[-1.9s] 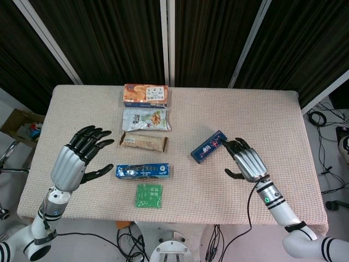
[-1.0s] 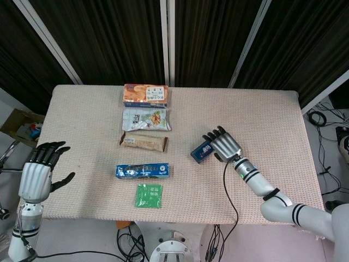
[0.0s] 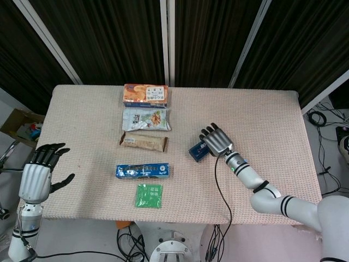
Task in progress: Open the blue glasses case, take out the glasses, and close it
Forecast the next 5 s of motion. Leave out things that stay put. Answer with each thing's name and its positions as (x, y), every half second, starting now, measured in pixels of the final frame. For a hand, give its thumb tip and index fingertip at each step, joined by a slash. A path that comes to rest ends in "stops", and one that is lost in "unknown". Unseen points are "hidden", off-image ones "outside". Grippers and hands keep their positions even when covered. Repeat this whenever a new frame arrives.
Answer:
blue glasses case: (207, 145) (203, 142) (202, 140) (203, 141) (203, 150) (201, 158) (203, 158) (203, 158) (204, 158) (197, 165) (210, 147)
thin wire-frame glasses: hidden (207, 145) (207, 145) (208, 147) (203, 154) (196, 159) hidden hidden hidden (193, 158) (208, 138)
left robot hand: (74, 175)/(70, 149) (71, 176)/(67, 150) (73, 176)/(69, 151) (74, 177)/(69, 152) (73, 179)/(68, 154) (72, 180)/(67, 155) (69, 182)/(64, 156) stops
right robot hand: (209, 150)/(200, 136) (206, 135)/(196, 116) (218, 141)/(209, 126) (226, 147)/(218, 139) (213, 158)/(206, 151) (197, 163)/(189, 155) (190, 160)/(181, 152) (189, 160)/(180, 154) (188, 160)/(178, 155) (188, 152)/(179, 145) (207, 134)/(202, 121)

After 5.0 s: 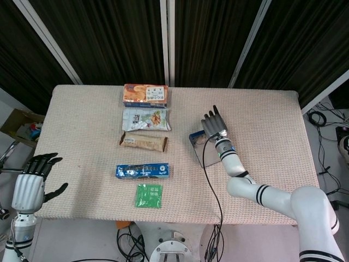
blue glasses case: (210, 147) (207, 137) (207, 135) (207, 135) (207, 135) (206, 135) (203, 135) (203, 137) stops
thin wire-frame glasses: (208, 138) (205, 129) (204, 127) (204, 127) (204, 127) (203, 128) (202, 131) (205, 145) (207, 152) stops
left robot hand: (68, 184)/(62, 158) (67, 185)/(62, 160) (64, 186)/(59, 161) (62, 187)/(57, 161) (61, 187)/(55, 162) (60, 187)/(55, 162) (62, 187)/(57, 161) (64, 187)/(59, 161) stops
right robot hand: (207, 134)/(202, 121) (210, 125)/(204, 114) (209, 122)/(203, 110) (206, 122)/(200, 110) (205, 122)/(198, 110) (204, 122)/(198, 109) (204, 121)/(198, 110) (204, 124)/(199, 113) (202, 130)/(196, 116) (203, 142)/(198, 129) (206, 152)/(202, 141)

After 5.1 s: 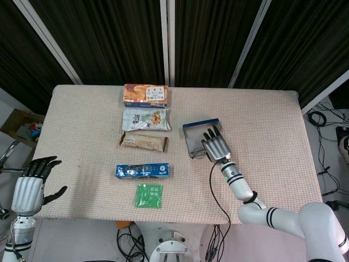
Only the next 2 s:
thin wire-frame glasses: (207, 152) (207, 152) (197, 161) (185, 178) (183, 181)
right robot hand: (207, 152)/(202, 141) (207, 152)/(203, 141) (198, 160)/(194, 151) (185, 177)/(179, 169) (196, 173)/(182, 152)

